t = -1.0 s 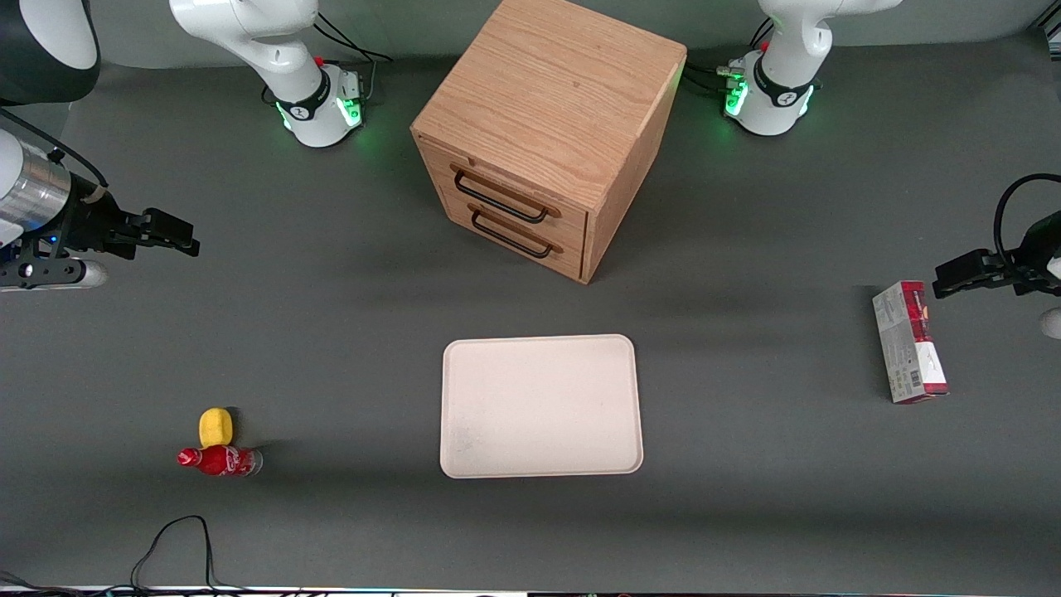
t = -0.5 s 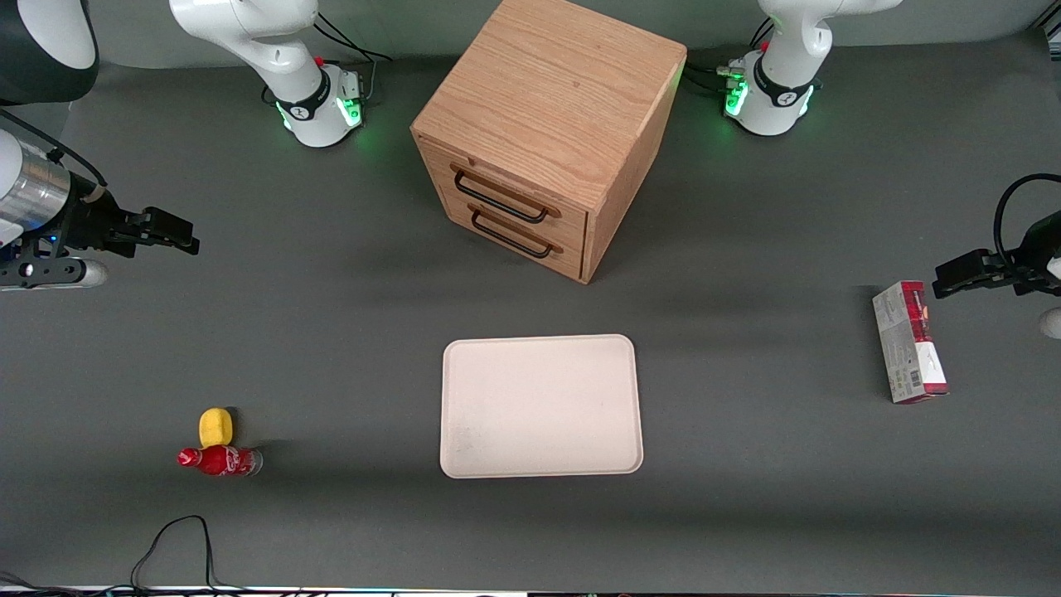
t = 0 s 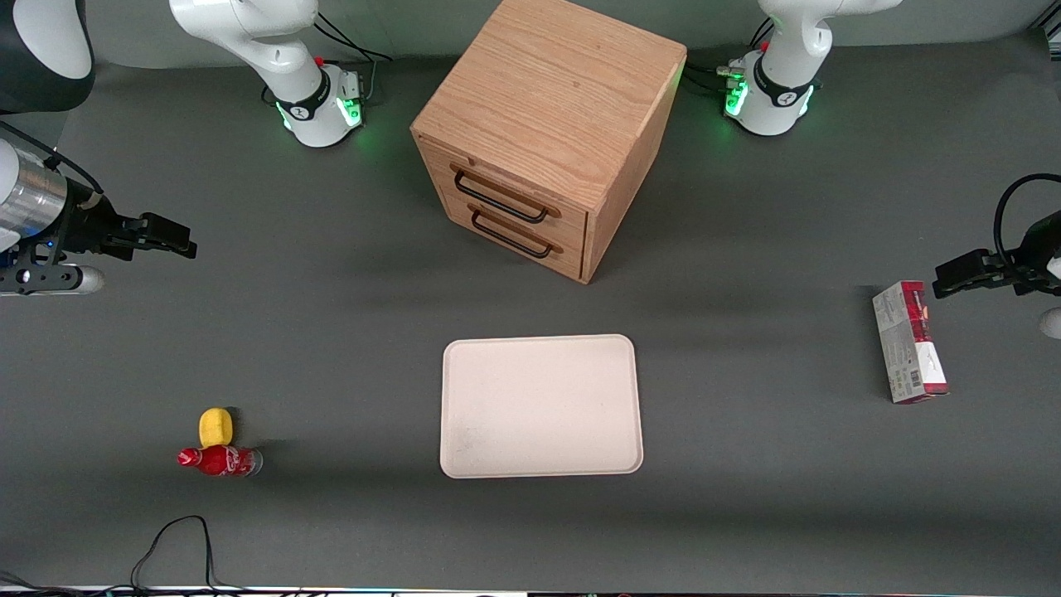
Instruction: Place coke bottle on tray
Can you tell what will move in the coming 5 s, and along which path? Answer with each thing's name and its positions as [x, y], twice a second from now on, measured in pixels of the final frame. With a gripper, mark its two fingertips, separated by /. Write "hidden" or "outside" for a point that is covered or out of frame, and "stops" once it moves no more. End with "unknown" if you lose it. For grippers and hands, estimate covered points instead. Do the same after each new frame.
red coke bottle: [222, 459] [222, 459] [222, 459] [222, 459] [222, 459] [222, 459] [222, 459] [222, 458] [221, 446] [204, 419] [185, 330]
gripper: [135, 254]/[193, 252] [136, 256]/[194, 254] [96, 307]/[154, 311] [81, 409]/[136, 418] [129, 434]/[184, 440] [151, 446]/[203, 450] [169, 459]/[220, 463] [175, 461]/[217, 464] [194, 461]/[211, 462] [168, 425]/[186, 427] [125, 335]/[146, 336]

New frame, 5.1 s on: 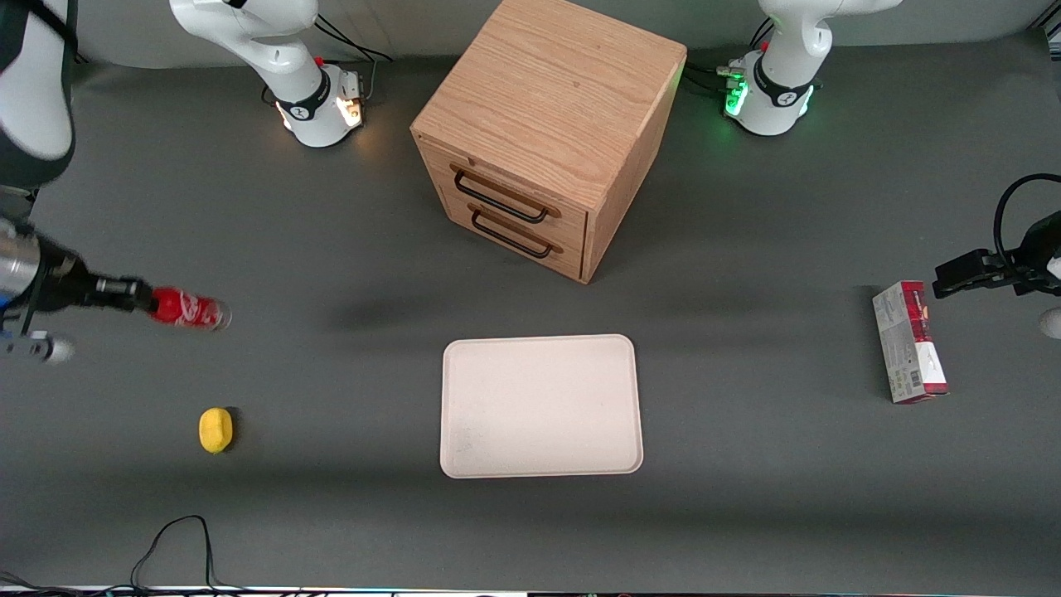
red coke bottle: [182, 307] [236, 301] [319, 347] [405, 397] [446, 423] [450, 428] [454, 434] stops
gripper: [134, 308]/[155, 308] [188, 291]/[208, 292] [320, 348]/[339, 353] [397, 400]/[413, 407] [424, 414]/[440, 421] [430, 423]/[445, 429] [428, 426]/[447, 434] [415, 418]/[461, 437] [371, 391]/[422, 407] [277, 345]/[332, 352] [213, 280]/[269, 279]

